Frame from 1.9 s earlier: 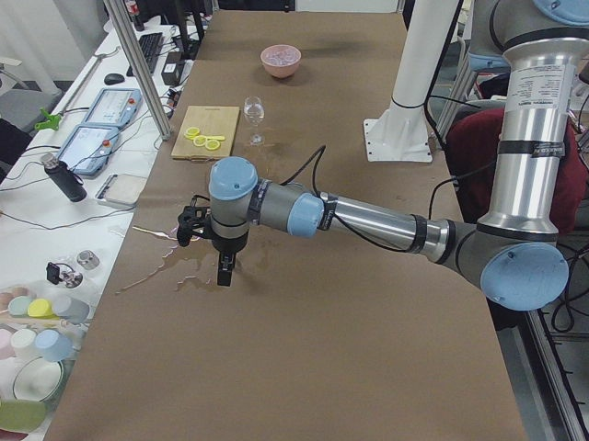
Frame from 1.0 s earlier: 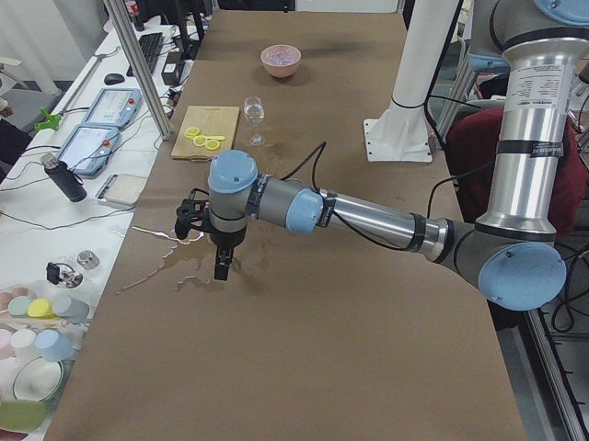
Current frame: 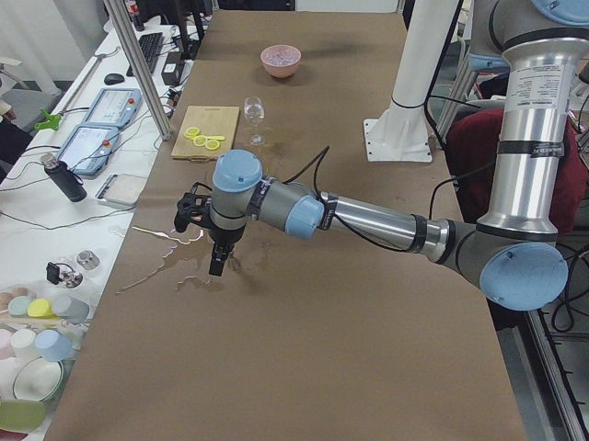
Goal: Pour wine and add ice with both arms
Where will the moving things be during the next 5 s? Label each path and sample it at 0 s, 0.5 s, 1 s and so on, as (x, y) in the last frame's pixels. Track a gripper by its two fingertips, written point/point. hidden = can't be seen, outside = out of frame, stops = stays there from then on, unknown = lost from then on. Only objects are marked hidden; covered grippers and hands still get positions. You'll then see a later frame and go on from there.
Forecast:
robot's left gripper: (216, 273)/(225, 242) (217, 274)/(224, 243) (212, 285)/(217, 253) (214, 277)/(218, 245) (216, 263)/(222, 234) (217, 254)/(224, 227) (219, 244)/(227, 219) (222, 245)/(231, 222) (221, 254)/(230, 230) (222, 264)/(231, 240) (224, 260)/(233, 236)
robot's right gripper: (287, 12)/(287, 4) (287, 12)/(288, 4) (286, 12)/(287, 4) (282, 15)/(283, 6) (275, 25)/(275, 16) (269, 36)/(270, 27) (270, 47)/(271, 37) (274, 52)/(275, 42) (278, 58)/(279, 48) (282, 63)/(283, 52) (284, 66)/(285, 56)

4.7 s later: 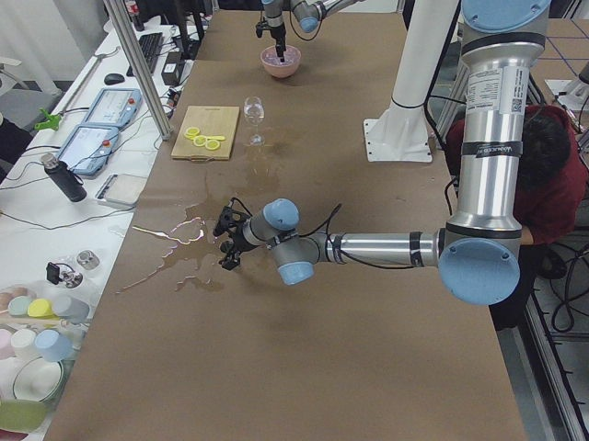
robot's right gripper: (283, 64)/(284, 54) (285, 67)/(286, 57) (285, 67)/(285, 59) (285, 66)/(285, 61) (283, 65)/(283, 61) (281, 63)/(282, 60) (281, 63)/(281, 60) (281, 63)/(281, 60) (279, 61)/(280, 59) (277, 57)/(277, 54) (274, 51)/(274, 49)

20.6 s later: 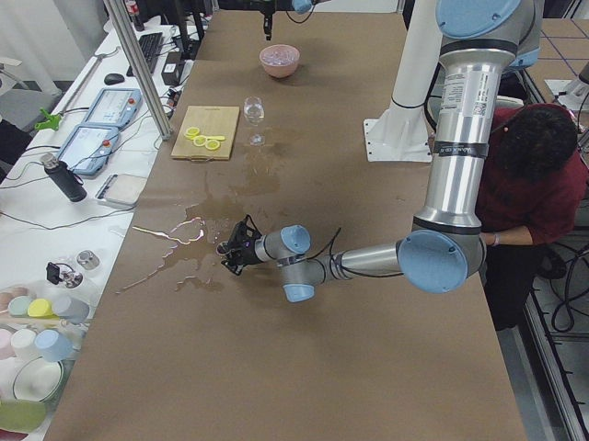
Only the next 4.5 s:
steel jigger: (226, 256) (226, 250) (220, 228) (213, 197) (214, 172) (223, 151) (233, 130) (240, 118) (246, 109) (250, 103)
robot's left gripper: (223, 264)/(226, 258) (223, 260)/(226, 255) (217, 237)/(220, 232) (207, 204)/(210, 199) (210, 179)/(212, 174) (223, 162)/(226, 157) (230, 140)/(233, 135) (234, 123)/(236, 119) (243, 112)/(246, 110) (243, 112)/(247, 111)
robot's right gripper: (268, 43)/(269, 41) (268, 43)/(268, 40) (267, 41)/(268, 39) (266, 39)/(267, 36) (265, 37)/(266, 35) (264, 36)/(265, 34) (261, 36)/(262, 34) (259, 35)/(260, 33) (257, 35)/(257, 33) (255, 37)/(255, 35)

